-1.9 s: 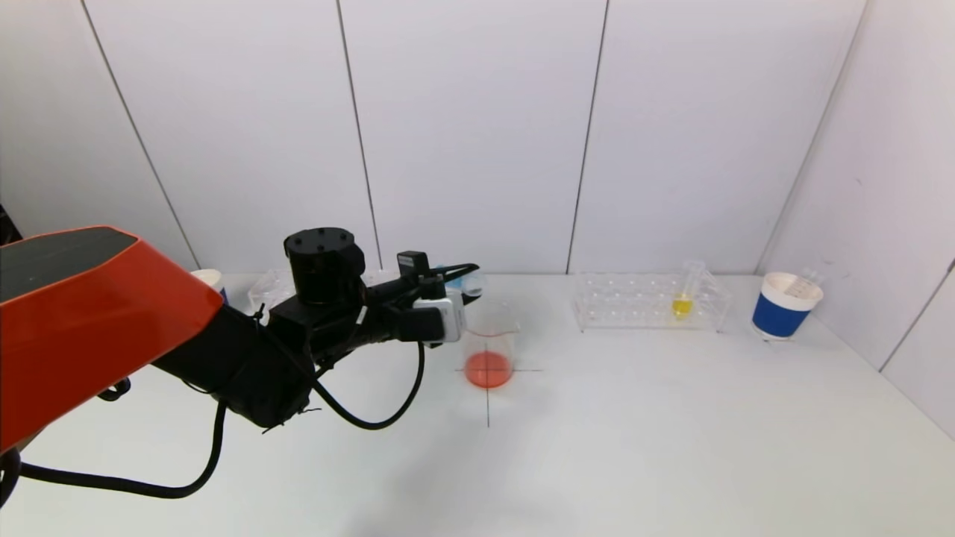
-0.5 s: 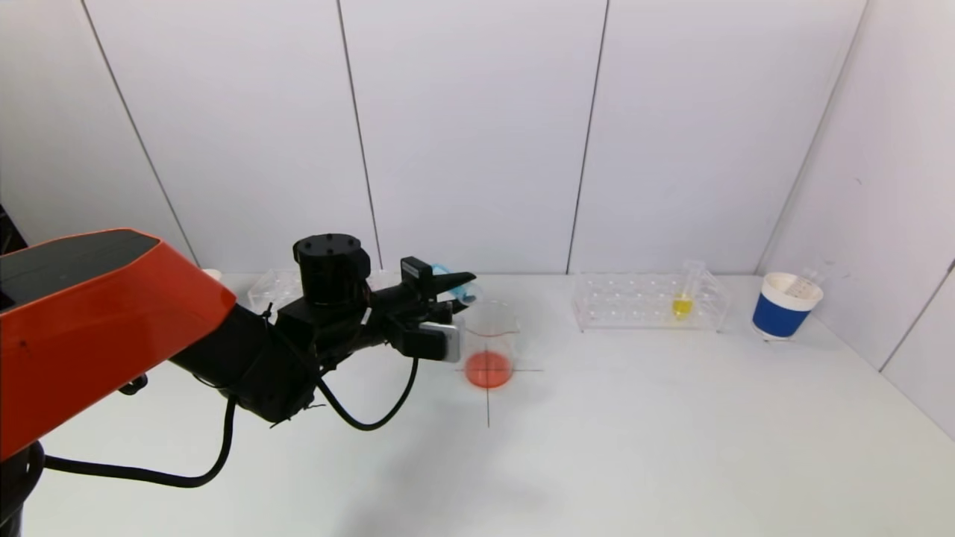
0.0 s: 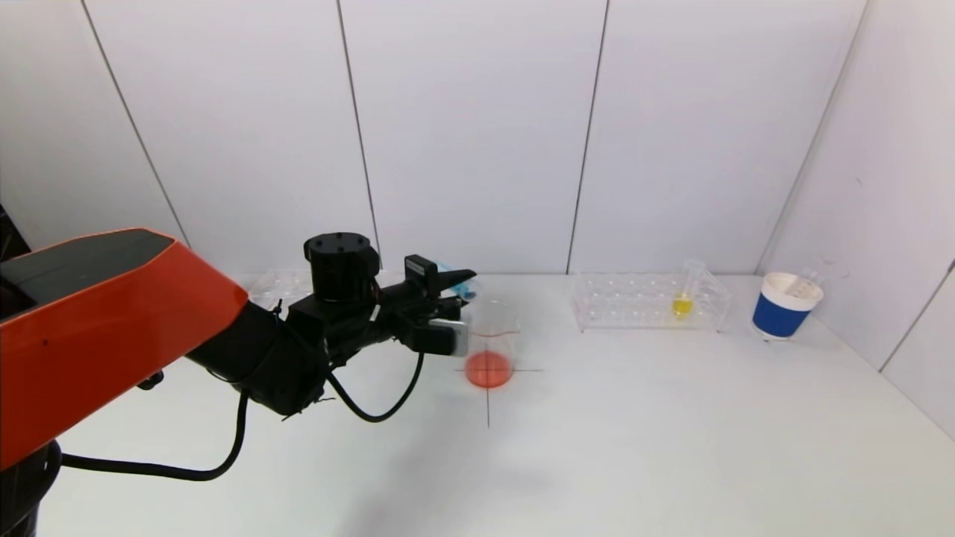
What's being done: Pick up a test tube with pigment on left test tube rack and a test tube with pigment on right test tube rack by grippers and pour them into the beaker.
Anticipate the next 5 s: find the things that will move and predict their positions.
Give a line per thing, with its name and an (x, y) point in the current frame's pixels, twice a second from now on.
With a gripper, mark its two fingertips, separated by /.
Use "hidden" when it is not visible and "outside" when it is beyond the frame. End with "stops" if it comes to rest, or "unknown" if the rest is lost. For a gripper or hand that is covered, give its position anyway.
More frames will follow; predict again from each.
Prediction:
test tube with blue pigment: (452, 280) (456, 283) (459, 284) (460, 282) (460, 280) (458, 278) (458, 275) (458, 273) (458, 272) (461, 269) (428, 237)
robot's left gripper: (472, 270)/(473, 284) (476, 272)/(475, 286) (476, 273)/(475, 286) (478, 270)/(477, 283) (478, 268)/(476, 282) (477, 267)/(475, 280) (476, 265)/(473, 278) (481, 267)/(477, 279) (482, 266)/(478, 279) (482, 264)/(479, 277) (462, 227)/(467, 243)

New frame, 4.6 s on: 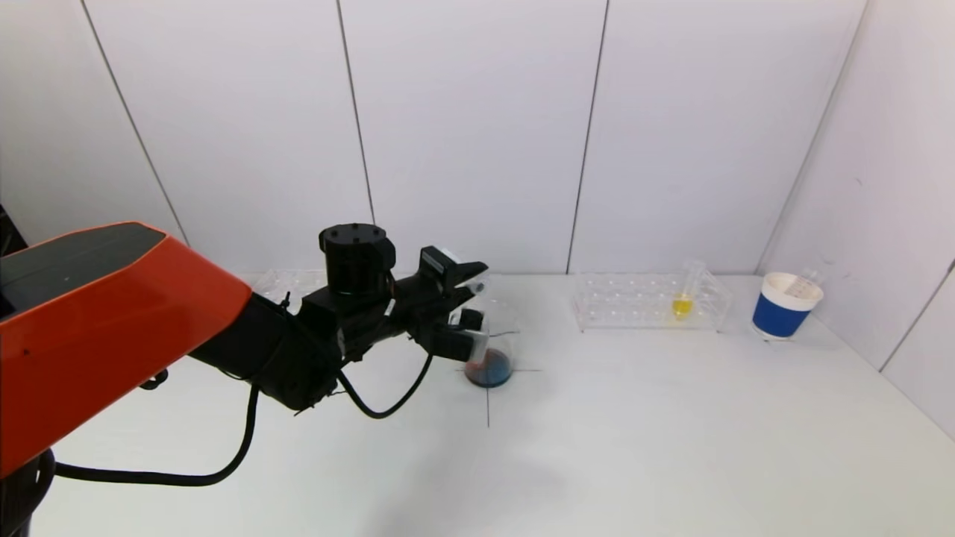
test tube with blue pigment: (461, 268) (420, 229) (380, 190) (335, 153) (234, 150) (150, 165) (144, 199) (147, 230) (168, 251) (184, 266) (191, 277)
robot's left gripper: (484, 262)/(482, 275) (455, 217)/(461, 233) (423, 150)/(437, 162) (330, 101)/(349, 105) (216, 96)/(235, 97) (127, 128)/(147, 127) (117, 171)/(134, 169) (130, 203)/(146, 200) (151, 222)/(166, 220) (161, 237)/(175, 235) (170, 245)/(184, 243)

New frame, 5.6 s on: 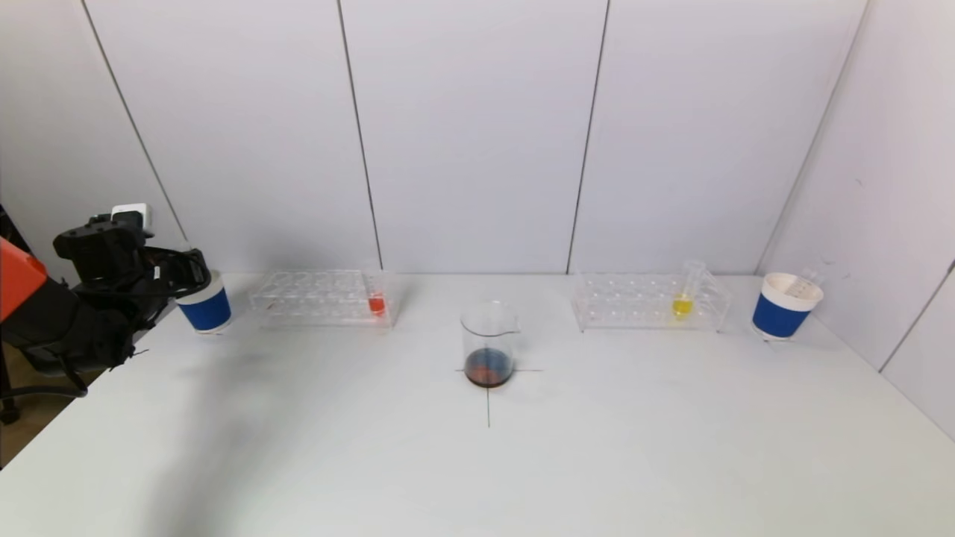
robot's left gripper: (174, 250)/(189, 248) (175, 251)/(189, 249) (174, 251)/(190, 248) (156, 256)/(209, 247) (151, 256)/(214, 246) (144, 225)/(211, 217) (88, 154)/(172, 146) outside/(76, 131) outside outside outside

